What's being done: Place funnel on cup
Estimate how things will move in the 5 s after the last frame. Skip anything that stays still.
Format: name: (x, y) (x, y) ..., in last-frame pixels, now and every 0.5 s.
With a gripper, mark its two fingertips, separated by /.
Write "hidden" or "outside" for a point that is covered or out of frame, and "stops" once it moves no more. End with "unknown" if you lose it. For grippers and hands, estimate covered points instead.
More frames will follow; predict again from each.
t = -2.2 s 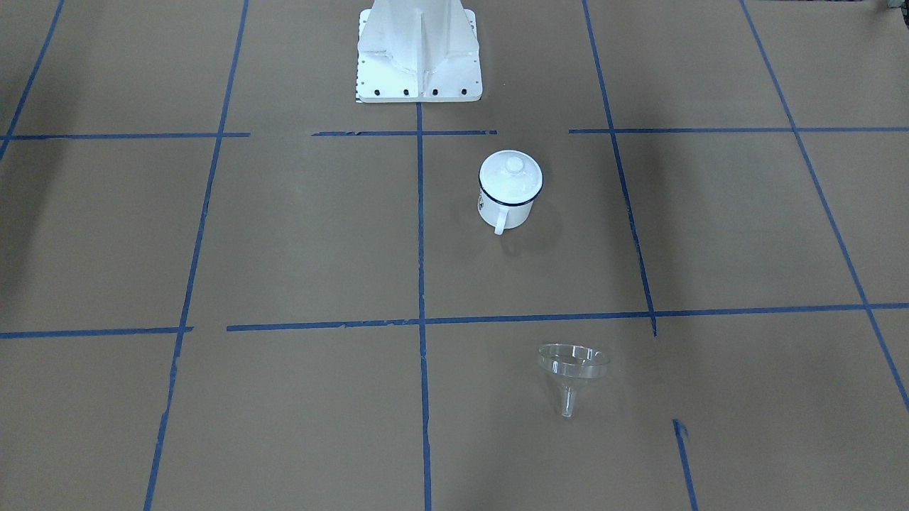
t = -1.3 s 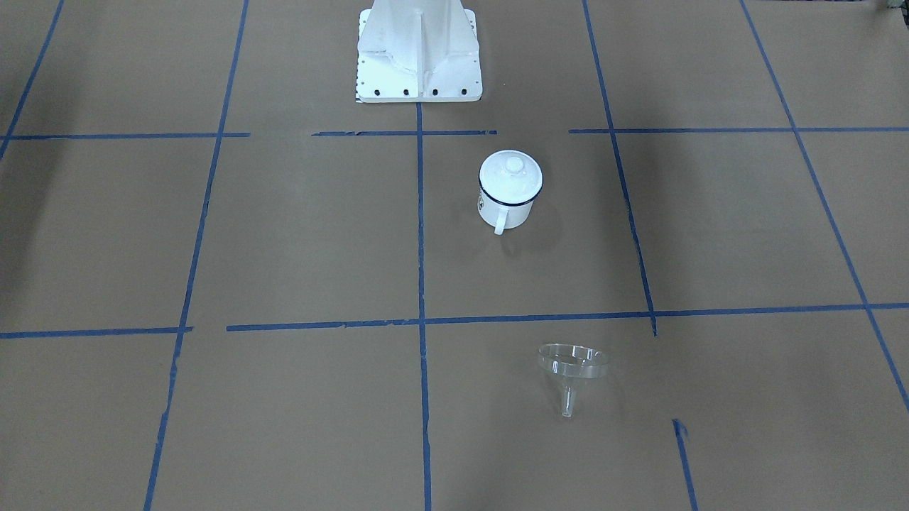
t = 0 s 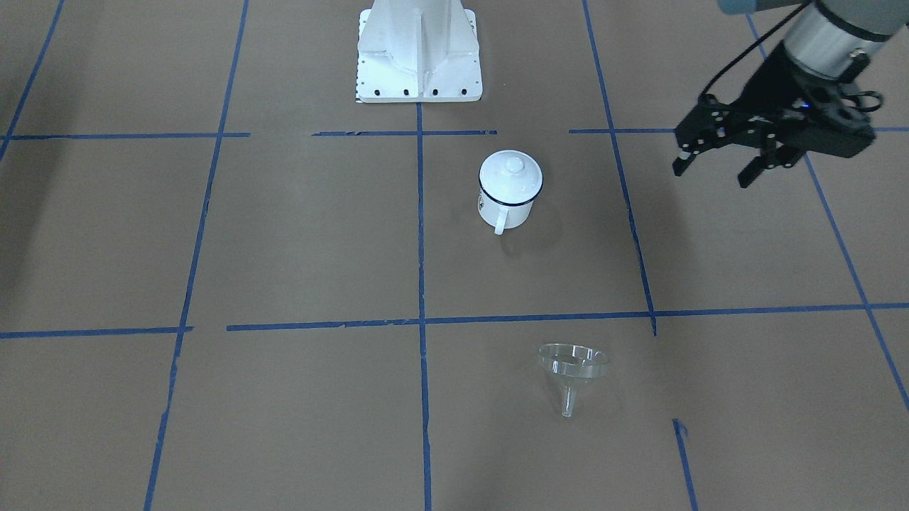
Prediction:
white round lid: (511, 173) (511, 173) (511, 173) (511, 173) (511, 173) (514, 169) (518, 161) (542, 166) (611, 200) (612, 210) (605, 219)
robot's left gripper: (741, 184)/(681, 172) (615, 175)/(559, 168) (558, 162)/(506, 160) (544, 164)/(497, 163) (538, 170)/(501, 170) (532, 171)/(502, 171) (526, 162)/(508, 162) (571, 158)/(550, 158) (630, 193)/(611, 191) (638, 217)/(620, 216) (620, 219)/(603, 217)

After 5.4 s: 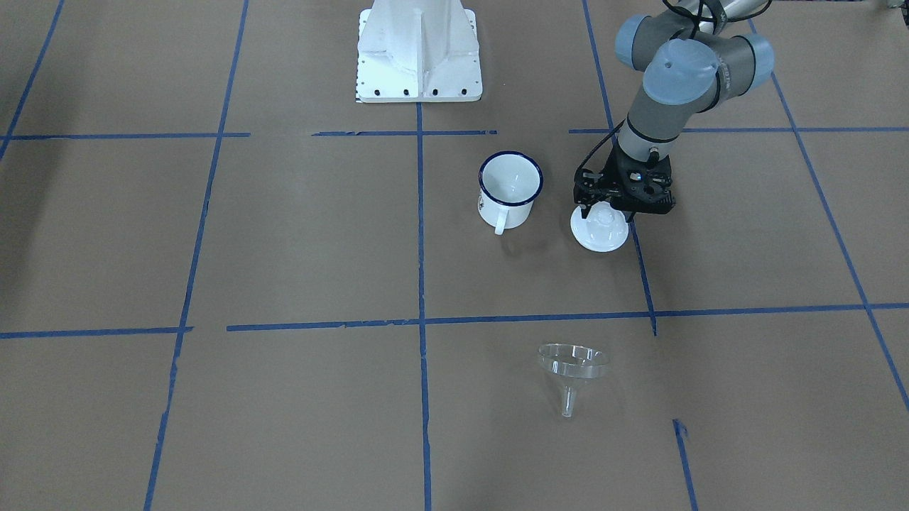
clear funnel: (572, 370) (572, 370) (572, 370) (572, 370) (572, 370) (586, 335) (604, 291) (620, 247) (571, 192) (525, 141) (519, 155)
robot's left gripper: (620, 219)/(587, 215) (623, 230)/(574, 232) (589, 285)/(553, 305) (586, 333)/(558, 362) (581, 356)/(554, 386) (575, 383)/(570, 388) (594, 347)/(592, 349) (598, 247)/(595, 249) (525, 175)/(521, 177) (496, 146)/(492, 148) (499, 154)/(495, 156)

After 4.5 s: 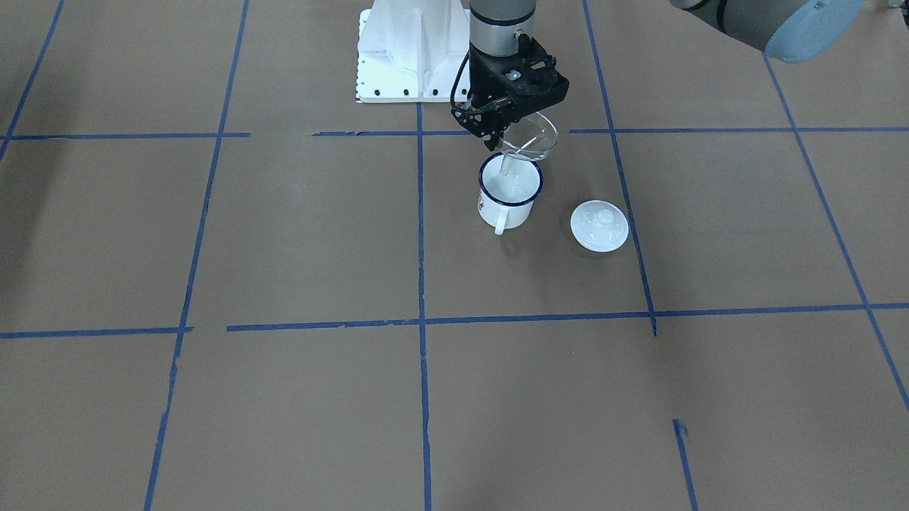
clear funnel: (525, 141) (519, 154) (513, 168) stops
robot's left gripper: (496, 147)/(492, 148) (499, 154)/(495, 155) (513, 154)/(487, 163) (554, 166)/(499, 179) (675, 217)/(611, 217) (863, 216)/(797, 216) outside/(898, 205) outside/(906, 221) outside outside outside

